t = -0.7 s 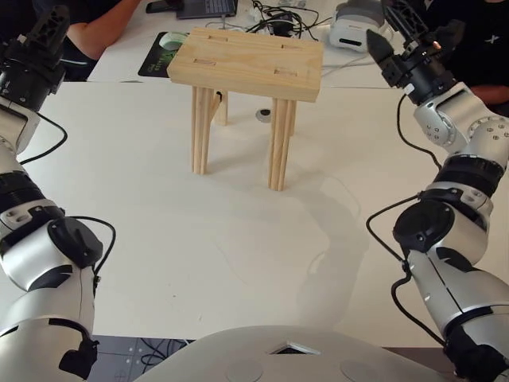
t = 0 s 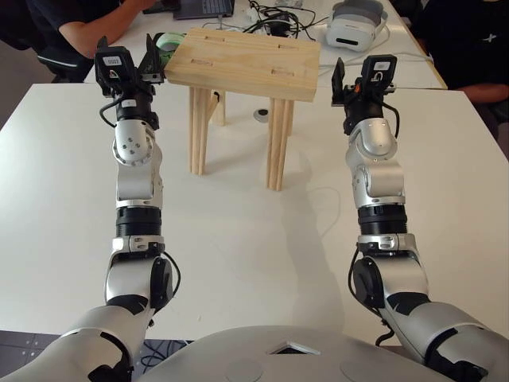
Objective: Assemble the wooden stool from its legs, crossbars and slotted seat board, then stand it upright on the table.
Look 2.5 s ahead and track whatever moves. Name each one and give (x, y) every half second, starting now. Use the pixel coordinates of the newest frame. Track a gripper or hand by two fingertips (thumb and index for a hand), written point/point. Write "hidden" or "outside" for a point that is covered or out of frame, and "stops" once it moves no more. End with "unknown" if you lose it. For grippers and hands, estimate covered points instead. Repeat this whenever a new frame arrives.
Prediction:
left gripper: (104, 37)/(149, 34) (106, 38)/(150, 36) (110, 40)/(153, 37) (113, 43)/(154, 38) (109, 39)/(152, 38) (121, 39)/(162, 46)
human hand on the left: outside outside outside outside (171, 32)/(177, 26) (175, 45)/(181, 39)
human hand on the right: outside outside (480, 53)/(475, 65) (468, 28)/(461, 43) (419, 27)/(412, 38) (381, 64)/(368, 70)

